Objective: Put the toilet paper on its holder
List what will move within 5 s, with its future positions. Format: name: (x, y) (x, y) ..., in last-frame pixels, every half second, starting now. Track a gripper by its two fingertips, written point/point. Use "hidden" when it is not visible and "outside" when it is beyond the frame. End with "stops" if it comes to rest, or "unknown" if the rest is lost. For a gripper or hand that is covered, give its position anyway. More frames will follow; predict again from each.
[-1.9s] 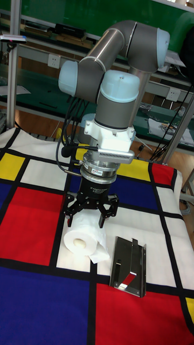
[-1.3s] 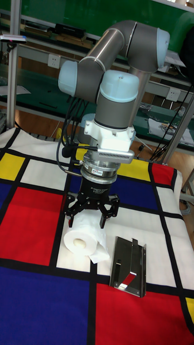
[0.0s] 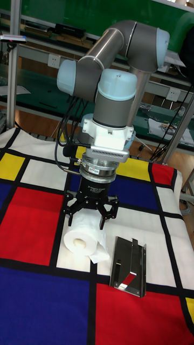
black two-finger gripper: (70, 226)/(101, 229) (71, 223)/(101, 227) (72, 221)/(101, 225) (72, 219)/(102, 223) (74, 218)/(103, 223) (76, 218)/(105, 223) (78, 218)/(107, 224) (74, 218)/(103, 224) (69, 219)/(98, 224) (70, 218)/(100, 223) (73, 219)/(103, 224)

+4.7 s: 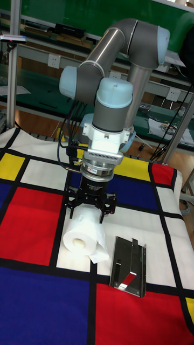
white toilet paper roll: (85, 230) (85, 230) (85, 230) (83, 230) (81, 229) (79, 228) (78, 226) (77, 225) (78, 224) (79, 223) (81, 222)
black two-finger gripper: (71, 218)/(101, 223) (75, 220)/(105, 224) (79, 221)/(109, 226) (75, 221)/(104, 225) (69, 220)/(97, 223) (65, 219)/(93, 220) (61, 217)/(89, 217) (60, 216)/(85, 214) (63, 216)/(80, 212) (65, 215)/(75, 210) (64, 215)/(76, 210)

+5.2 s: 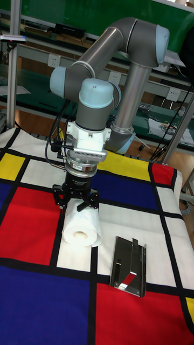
black two-finger gripper: (62, 215)/(78, 210) (59, 215)/(82, 211) (56, 214)/(82, 211) (55, 215)/(80, 211) (55, 215)/(79, 212) (56, 215)/(79, 212) (57, 214)/(79, 212) (58, 213)/(80, 212) (64, 211)/(90, 211) (72, 209)/(103, 209) (73, 210)/(105, 211)

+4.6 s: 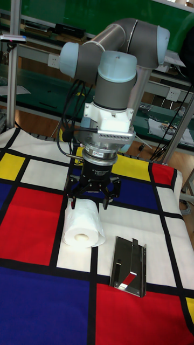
black two-finger gripper: (73, 209)/(105, 209) (73, 210)/(105, 211) (73, 212)/(105, 213) (73, 213)/(105, 215) (74, 214)/(105, 215) (74, 216)/(106, 216) (72, 214)/(103, 214) (70, 211)/(100, 211) (70, 208)/(99, 209) (70, 205)/(99, 207) (70, 206)/(99, 208)

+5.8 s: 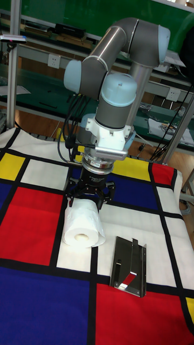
white toilet paper roll: (82, 224) (82, 224) (82, 224) (82, 224) (83, 224) (84, 224) (84, 225) (85, 225) (85, 225) (88, 222) (92, 217)
black two-finger gripper: (70, 206)/(99, 209) (70, 209)/(99, 212) (70, 213)/(99, 215) (70, 217)/(99, 219) (70, 219)/(100, 221) (71, 222)/(100, 223) (72, 223)/(100, 224) (73, 223)/(99, 224) (75, 224)/(98, 225) (78, 220)/(101, 221) (82, 215)/(105, 216)

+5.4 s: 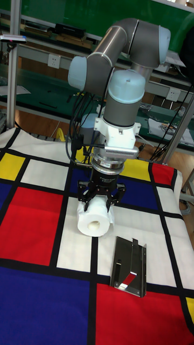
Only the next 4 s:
white toilet paper roll: (95, 213) (95, 213) (94, 214) (97, 213) (104, 212) (110, 210) (116, 212) (122, 213) (126, 213)
black two-finger gripper: (85, 211)/(108, 212) (85, 211)/(108, 212) (84, 211)/(107, 212) (87, 210)/(110, 212) (94, 209)/(117, 211) (100, 207)/(123, 209) (107, 209)/(129, 211) (112, 210)/(134, 211) (116, 210)/(139, 211)

